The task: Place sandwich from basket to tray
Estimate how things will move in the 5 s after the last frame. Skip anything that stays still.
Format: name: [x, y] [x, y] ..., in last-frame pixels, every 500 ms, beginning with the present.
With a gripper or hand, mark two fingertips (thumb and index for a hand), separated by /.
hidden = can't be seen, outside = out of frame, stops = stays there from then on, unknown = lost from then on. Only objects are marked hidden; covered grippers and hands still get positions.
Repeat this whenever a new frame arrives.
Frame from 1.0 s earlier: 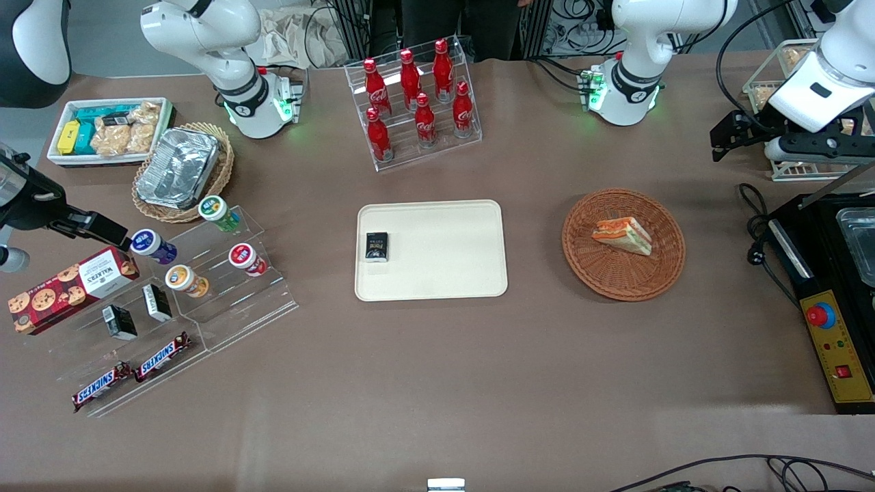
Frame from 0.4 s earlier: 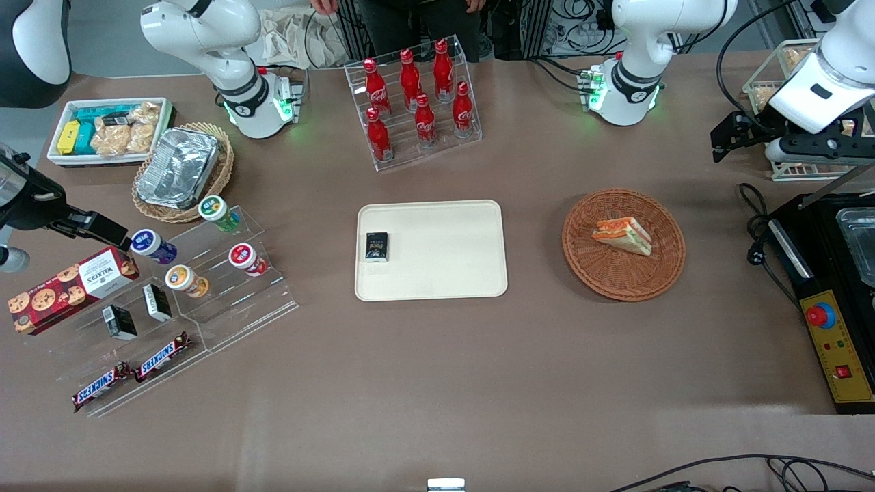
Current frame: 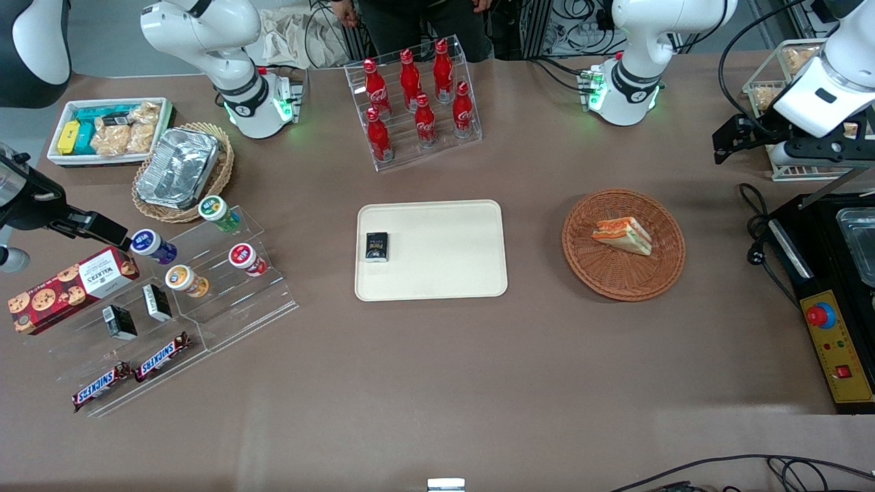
hand on the left: [354, 21]/[350, 29] [396, 37]/[391, 46] [424, 26]/[420, 36] [402, 30]/[398, 39] [370, 27]/[366, 36] outside outside outside outside outside outside
hand on the right: [474, 7]/[479, 12] [514, 27]/[517, 37] [537, 34]/[539, 44] [514, 33]/[517, 43] [486, 23]/[489, 31] outside outside outside outside outside outside
gripper: [717, 160]/[771, 161] [717, 161]/[767, 150] [714, 164]/[758, 144] [682, 186]/[714, 158] [646, 218]/[664, 187] [640, 241]/[652, 207] [629, 250]/[640, 216] [620, 258]/[629, 227] [619, 251]/[622, 238] [629, 244]/[632, 236] [634, 219]/[640, 212]

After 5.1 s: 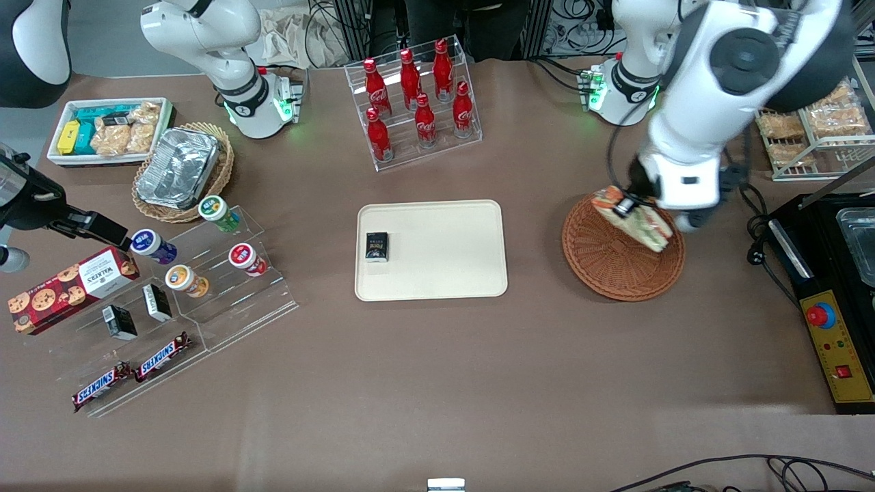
wrapped triangular sandwich: [633, 220] [543, 219] [502, 225] [491, 230] [487, 234] stops
hand on the left: outside outside outside outside outside outside outside [381, 11]/[379, 19] [382, 19]/[380, 28] [384, 33]/[381, 44] [386, 37]/[381, 46]
hand on the right: outside outside outside outside outside outside outside [503, 15]/[507, 23] [500, 13]/[504, 20] [495, 8]/[498, 15] [505, 37]/[506, 46]
gripper: [620, 214]/[627, 206] [512, 195]/[521, 192] [478, 212]/[486, 210] [487, 214]/[494, 214] [479, 218]/[486, 219] [466, 222]/[488, 225] [482, 237]/[523, 237] [533, 237]/[580, 233] [594, 233]/[644, 229] [666, 191]/[723, 189] [686, 184]/[745, 182]

